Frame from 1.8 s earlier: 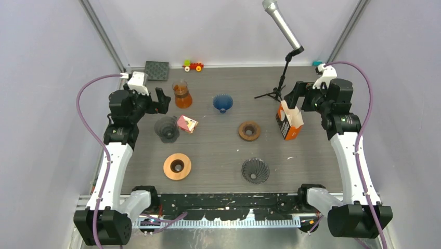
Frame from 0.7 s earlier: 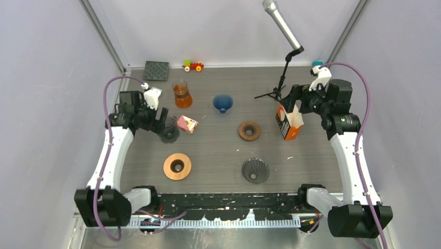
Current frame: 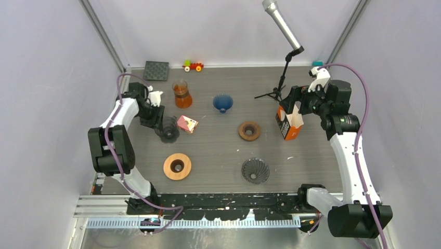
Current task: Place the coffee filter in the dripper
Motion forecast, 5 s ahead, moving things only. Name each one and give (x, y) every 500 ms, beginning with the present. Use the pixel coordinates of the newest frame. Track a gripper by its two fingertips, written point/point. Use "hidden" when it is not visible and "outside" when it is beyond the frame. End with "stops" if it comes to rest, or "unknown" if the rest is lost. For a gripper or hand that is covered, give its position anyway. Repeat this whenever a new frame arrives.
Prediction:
dark glass coffee server: (167, 129) (171, 131) (200, 139) (219, 144) stops
light wooden ring holder: (177, 166) (177, 166) (177, 166) (177, 166) (177, 166) (177, 166) (177, 166) (177, 166) (177, 166) (185, 150) (204, 137)
robot's left gripper: (155, 128)/(162, 129) (163, 128)/(164, 128) (198, 132)/(198, 132) (212, 138)/(213, 138) (212, 138)/(215, 140) (197, 124)/(209, 134) (164, 144)/(174, 158) (167, 150)/(175, 162) (172, 154)/(177, 162) (176, 145)/(180, 151) (202, 120)/(207, 126)

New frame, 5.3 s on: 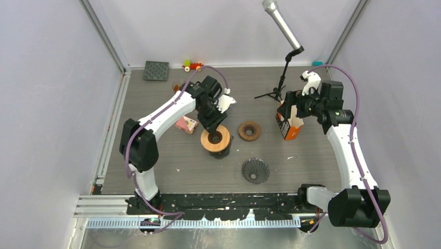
ribbed smoky glass dripper: (256, 171) (256, 171) (256, 171) (256, 171) (256, 171) (256, 171) (254, 171) (238, 151) (223, 133) (221, 134) (220, 135)
robot's left gripper: (209, 127)/(213, 133) (212, 130)/(216, 135) (213, 130)/(218, 138) (210, 120)/(219, 134) (195, 105)/(208, 122) (182, 101)/(197, 116) (180, 104)/(194, 120) (165, 94)/(183, 103) (171, 99)/(188, 107) (179, 105)/(193, 112) (189, 112)/(201, 121)
robot's right gripper: (279, 110)/(296, 106) (279, 110)/(296, 106) (278, 111)/(295, 107) (263, 134)/(277, 121) (262, 165)/(268, 153) (261, 169)/(264, 162) (259, 162)/(259, 162) (244, 131)/(244, 131) (232, 128)/(232, 128) (227, 130)/(227, 130) (227, 130)/(227, 130)

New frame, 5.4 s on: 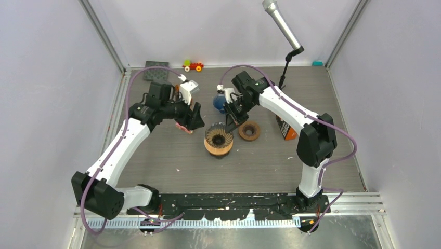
robot's left gripper: (195, 116)/(205, 124) (203, 129)/(210, 134) (208, 133)/(210, 134) (209, 132)/(209, 133) (209, 132)/(209, 133) (209, 133)/(210, 133) (209, 132)/(210, 133) (209, 132)/(210, 132) (209, 130)/(210, 131) (206, 129)/(210, 134) (202, 120)/(213, 130)
robot's right gripper: (228, 132)/(228, 132) (228, 132)/(228, 132) (228, 133)/(228, 133) (228, 134)/(228, 133) (228, 134)/(228, 134) (227, 134)/(228, 134) (227, 135)/(227, 134) (227, 134)/(227, 134) (227, 133)/(229, 132) (226, 130)/(231, 127) (231, 120)/(239, 116)

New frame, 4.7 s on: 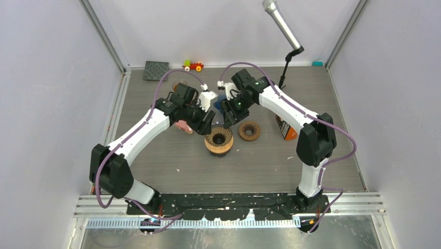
white paper coffee filter: hidden hidden hidden (292, 116) (292, 116) (292, 116) (292, 116) (292, 116) (292, 114) (296, 110) (286, 97)
robot's left gripper: (203, 125)/(211, 132) (199, 111)/(212, 123) (197, 105)/(210, 119) (199, 104)/(211, 118) (200, 104)/(212, 118) (201, 104)/(213, 117) (202, 104)/(213, 118) (201, 104)/(212, 118) (201, 102)/(212, 116) (203, 98)/(215, 111) (201, 92)/(217, 104)
robot's right gripper: (226, 127)/(233, 123) (254, 103)/(263, 101) (288, 107)/(296, 105) (293, 111)/(298, 108) (292, 113)/(296, 110) (291, 115)/(296, 112) (291, 117)/(295, 114) (292, 115)/(292, 115) (293, 108)/(293, 108) (300, 101)/(300, 101) (301, 93)/(301, 93)

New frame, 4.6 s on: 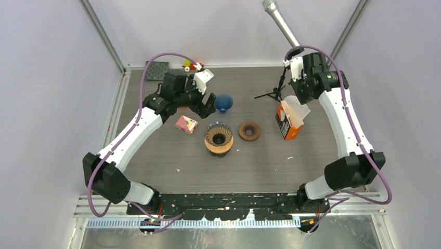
white paper coffee filter: (296, 109) (283, 94) (256, 92) (226, 98) (219, 114) (217, 118) (217, 120) (218, 121) (218, 124) (218, 128) (218, 133)
robot's left gripper: (203, 96)/(216, 109) (203, 92)/(219, 103) (211, 88)/(227, 92) (192, 87)/(209, 89) (196, 98)/(209, 107) (214, 108)/(217, 126) (216, 115)/(215, 129) (216, 119)/(215, 126) (216, 131)/(216, 132) stops
robot's right gripper: (302, 100)/(302, 100) (295, 90)/(295, 90) (253, 84)/(253, 84) (231, 95)/(231, 95) (224, 110)/(224, 110) (221, 113)/(221, 113) (220, 114)/(220, 114) (220, 116)/(220, 116) (221, 116)/(221, 116) (219, 118)/(223, 114) (221, 126)/(224, 121)

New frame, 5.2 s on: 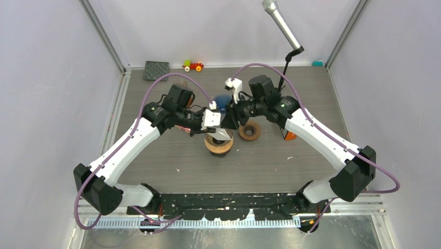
robot's left gripper: (216, 131)/(216, 132) (216, 131)/(216, 132) (216, 131)/(216, 132) (216, 131)/(216, 132) (217, 132)/(216, 132) (216, 136)/(216, 136) (215, 140)/(215, 141) (216, 139)/(216, 143) (219, 136)/(217, 151) (219, 140)/(216, 153) (219, 141)/(216, 154)

